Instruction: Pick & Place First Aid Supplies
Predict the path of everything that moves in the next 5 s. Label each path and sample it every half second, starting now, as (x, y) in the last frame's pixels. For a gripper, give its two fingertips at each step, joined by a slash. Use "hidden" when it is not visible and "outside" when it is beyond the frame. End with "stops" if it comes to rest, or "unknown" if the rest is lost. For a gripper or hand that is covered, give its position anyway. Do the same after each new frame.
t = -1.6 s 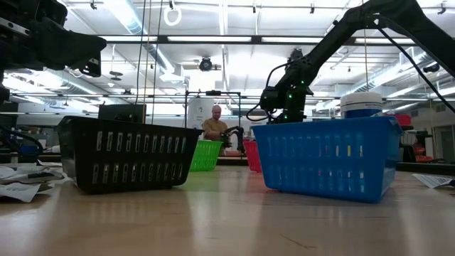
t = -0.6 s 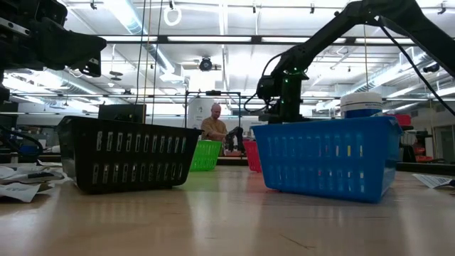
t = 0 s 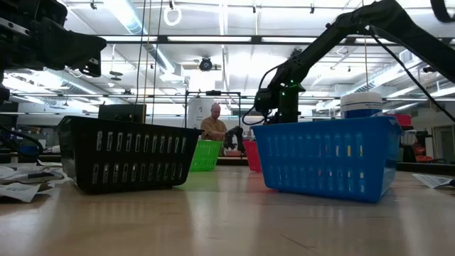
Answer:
robot's right gripper: (278, 160)/(295, 160) (279, 165)/(295, 165) (283, 165)/(292, 165) (285, 165)/(289, 165) (283, 156)/(288, 156) (276, 127)/(280, 127) (267, 115)/(270, 117) (285, 128)/(287, 131) (290, 138)/(290, 140) (288, 131)/(290, 135) (287, 116)/(289, 120)

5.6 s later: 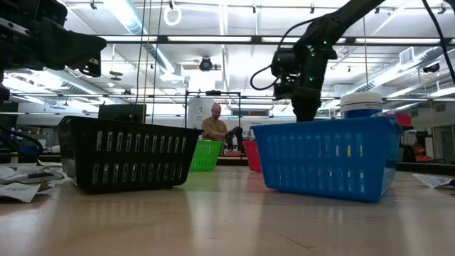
robot's right gripper: (298, 134)/(298, 136) (305, 146)/(302, 145) (305, 152)/(301, 151) (310, 158)/(304, 157) (312, 165)/(306, 163) (313, 169)/(308, 166) (314, 171)/(311, 170) (314, 168)/(312, 168) (309, 145)/(308, 144) (296, 119)/(295, 121) (293, 108)/(291, 112)

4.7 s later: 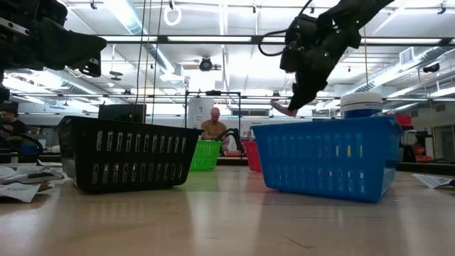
robot's right gripper: (290, 108)/(289, 111) (296, 114)/(293, 118) (298, 113)/(293, 120) (292, 114)/(288, 114) (281, 120)/(279, 119) (280, 143)/(277, 143) (276, 155)/(274, 155) (274, 158)/(273, 157) (274, 157)/(273, 157) (275, 155)/(275, 155) (274, 147)/(274, 147)

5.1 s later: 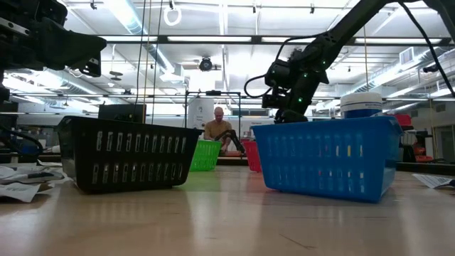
small white and orange packet: hidden hidden hidden hidden hidden (276, 121) (280, 112) (283, 112) hidden hidden hidden
robot's right gripper: (274, 147)/(274, 147) (275, 156)/(273, 154) (276, 166)/(274, 164) (277, 165)/(277, 165) (276, 148)/(276, 148) (275, 116)/(275, 116) (276, 107)/(276, 107) (281, 105)/(280, 105) (284, 106)/(283, 107) (291, 105)/(286, 110) (313, 82)/(306, 87)

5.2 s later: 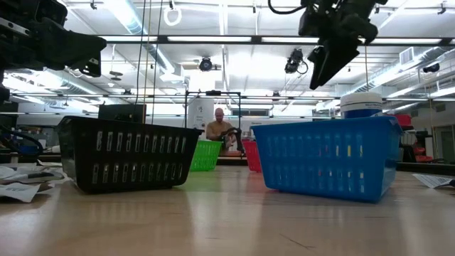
robot's right gripper: (320, 84)/(314, 88) (307, 84)/(305, 86) (299, 109)/(292, 106) (275, 119)/(275, 116) (284, 134)/(281, 133) (283, 141)/(277, 141) (293, 150)/(280, 148) (294, 161)/(280, 158) (297, 166)/(282, 163) (294, 167)/(282, 165) (293, 168)/(286, 166)

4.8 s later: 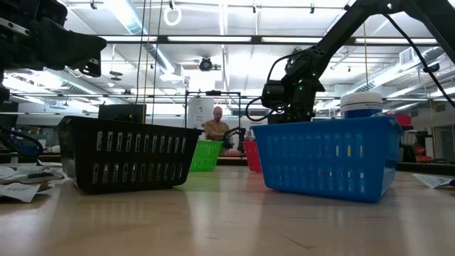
robot's right gripper: (295, 168)/(285, 166) (292, 167)/(287, 166) (291, 156)/(288, 155) (285, 152)/(281, 151) (289, 160)/(278, 157) (291, 166)/(280, 163) (290, 167)/(283, 165) (287, 166)/(285, 165) (286, 154)/(284, 153) (278, 127)/(277, 126) (278, 122)/(276, 122)

